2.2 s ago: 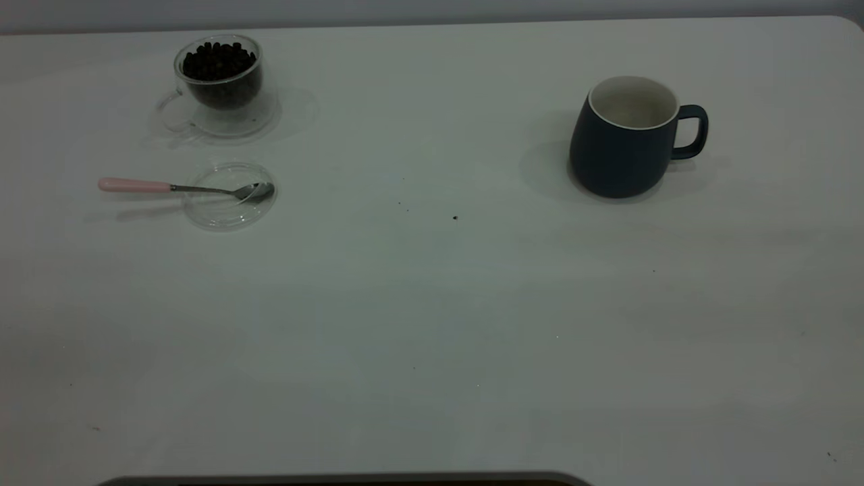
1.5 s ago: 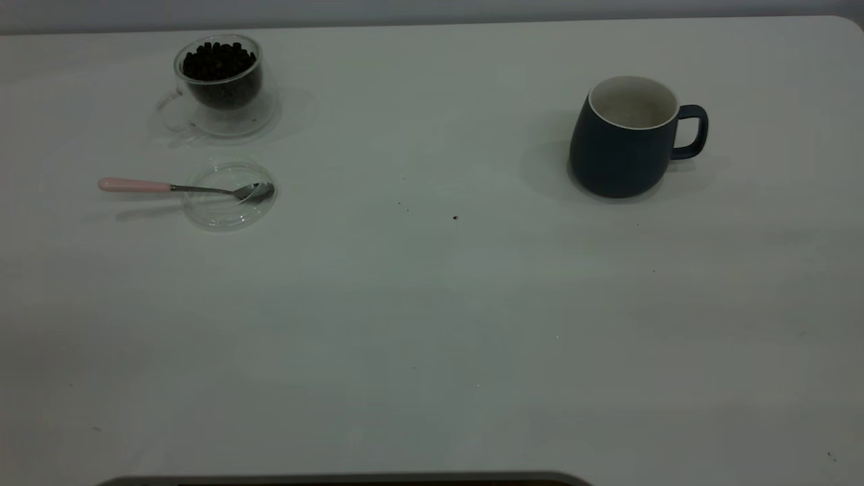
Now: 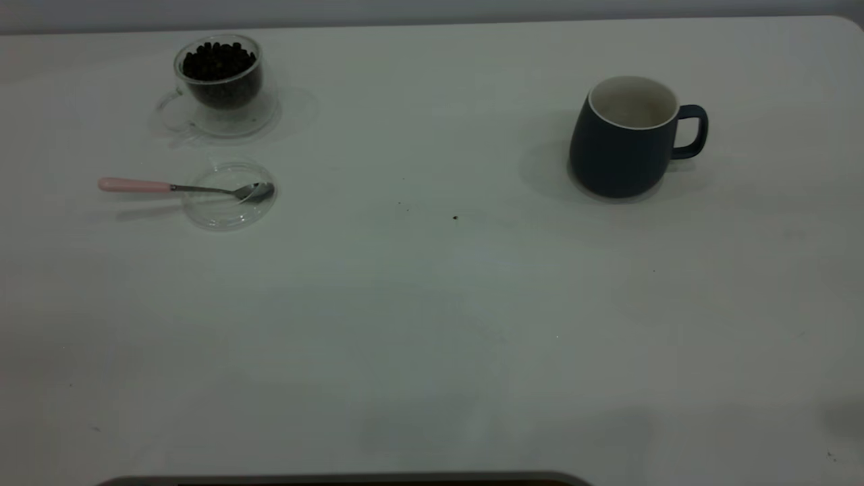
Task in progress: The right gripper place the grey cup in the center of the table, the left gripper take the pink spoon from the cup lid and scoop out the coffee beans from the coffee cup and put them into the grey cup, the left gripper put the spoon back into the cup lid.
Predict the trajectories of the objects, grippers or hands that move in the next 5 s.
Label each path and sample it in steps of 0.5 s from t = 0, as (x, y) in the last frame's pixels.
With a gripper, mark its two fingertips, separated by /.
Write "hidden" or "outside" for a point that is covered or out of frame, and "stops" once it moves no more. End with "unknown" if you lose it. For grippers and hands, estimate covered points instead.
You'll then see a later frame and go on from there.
dark grey mug: (632, 136) (632, 136) (632, 136) (632, 136) (616, 138) (521, 149) (463, 150) stops
robot's right gripper: outside outside (791, 143)/(812, 97) (729, 151)/(738, 101) (671, 149)/(674, 98) (560, 159)/(570, 108) (486, 134)/(510, 88) outside outside outside outside

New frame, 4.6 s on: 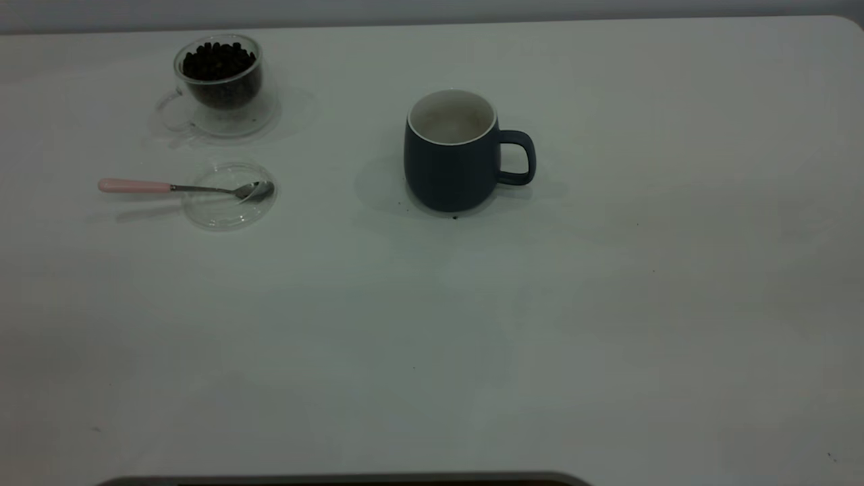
robot's left gripper: outside outside outside outside outside outside outside outside (12, 196)/(29, 161) (106, 201)/(122, 171) (145, 204)/(158, 171)

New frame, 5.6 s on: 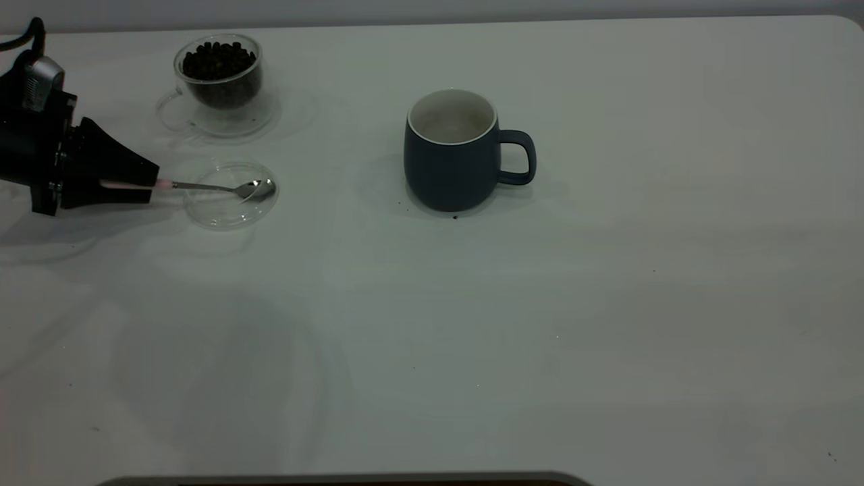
pink-handled spoon: (189, 186) (155, 153) (120, 120) (129, 70) (138, 20) (146, 11) (154, 28) (161, 46) (163, 56) (165, 47) (171, 34)
clear cup lid: (231, 196) (220, 194) (209, 192) stops
robot's left gripper: (149, 194)/(156, 178) (129, 185)/(131, 179) (74, 107)/(77, 102) outside outside outside (112, 8)/(116, 5) (135, 25)/(138, 23) (127, 40)/(131, 36) (130, 35)/(135, 29) (139, 14)/(143, 6)

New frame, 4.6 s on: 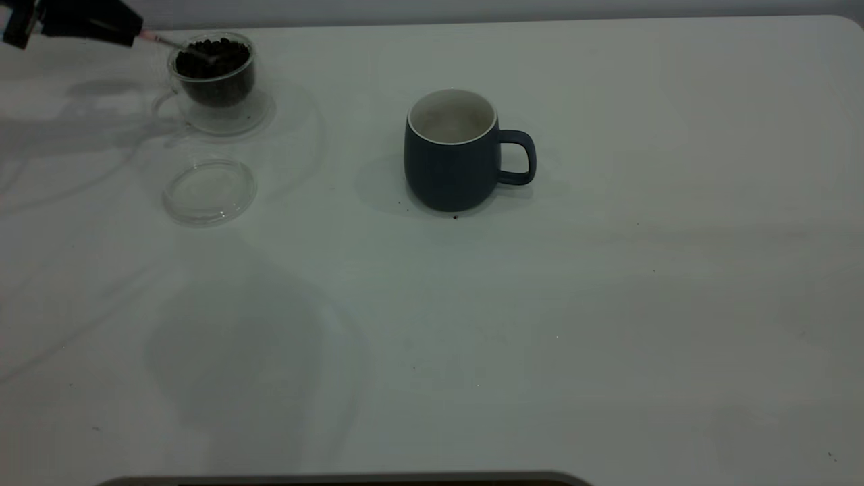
pink-handled spoon: (166, 43) (173, 32) (165, 34) (166, 25) (157, 43) (177, 93) (152, 56) (138, 42) (128, 36) (127, 35) (143, 41)
coffee bean: hidden hidden hidden hidden (379, 171) (429, 241) (435, 246) stops
coffee bean: hidden hidden hidden hidden (319, 229) (320, 312) (320, 318) stops
robot's left gripper: (136, 24)/(140, 17) (137, 15)/(141, 8) (129, 18)/(133, 10) (126, 3)/outside (118, 27)/(120, 18) (134, 96)/(136, 86) (121, 66)/(122, 57) outside (83, 31)/(84, 24) (93, 36)/(94, 31) (105, 30)/(107, 28)

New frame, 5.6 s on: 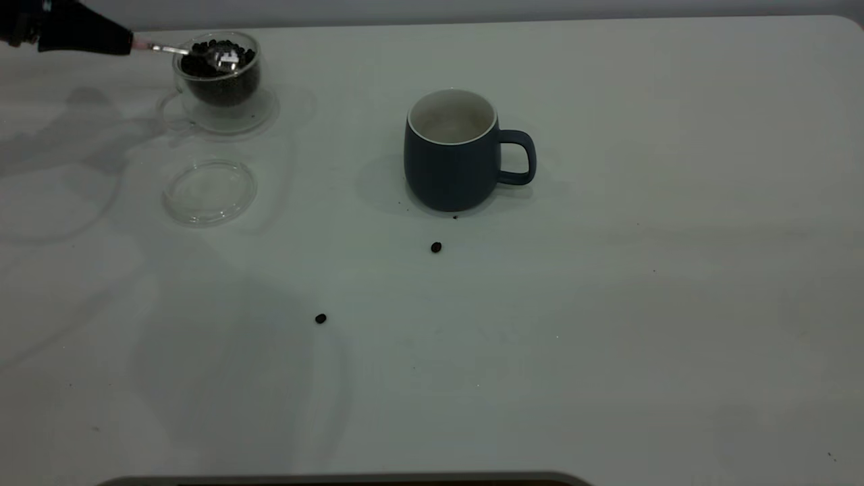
pink-handled spoon: (162, 49) (158, 63) (159, 68) (136, 57) (137, 47) (129, 36) (169, 24) (230, 13) (295, 18) (337, 25) (353, 30)
robot's left gripper: (126, 38)/(128, 39) (123, 55)/(126, 52) (124, 61)/(127, 56) (97, 51)/(100, 44) (100, 40)/(102, 33) (85, 28)/(87, 20) (111, 15)/(112, 6) (198, 7)/outside (272, 13)/(275, 4) (313, 18)/(316, 9) (332, 23)/(336, 14)

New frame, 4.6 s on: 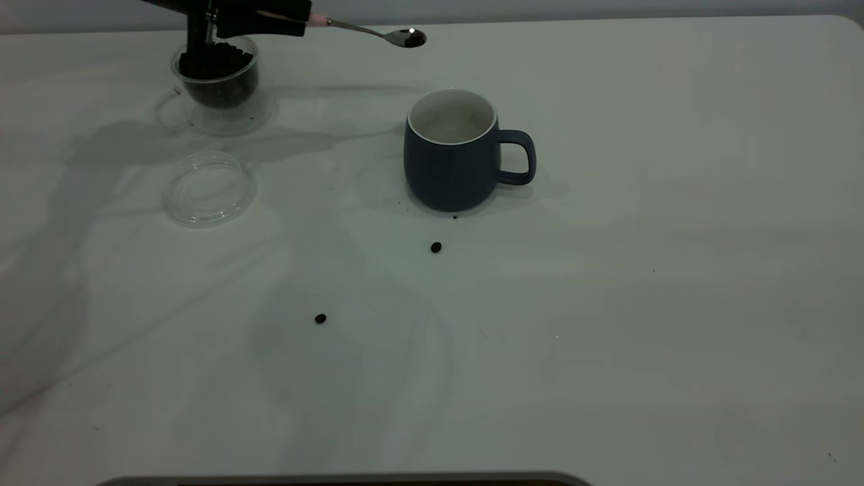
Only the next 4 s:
pink-handled spoon: (342, 26) (354, 31) (364, 48) (372, 69) (377, 76) (378, 80) (277, 9) (71, 94) (89, 147)
robot's left gripper: (317, 19)/(320, 10) (334, 21)/(338, 12) (333, 50)/(336, 41) (342, 65)/(345, 59) (350, 72)/(352, 71) (354, 69)/(356, 68) outside (8, 101)/(9, 93) (21, 164)/(23, 156)

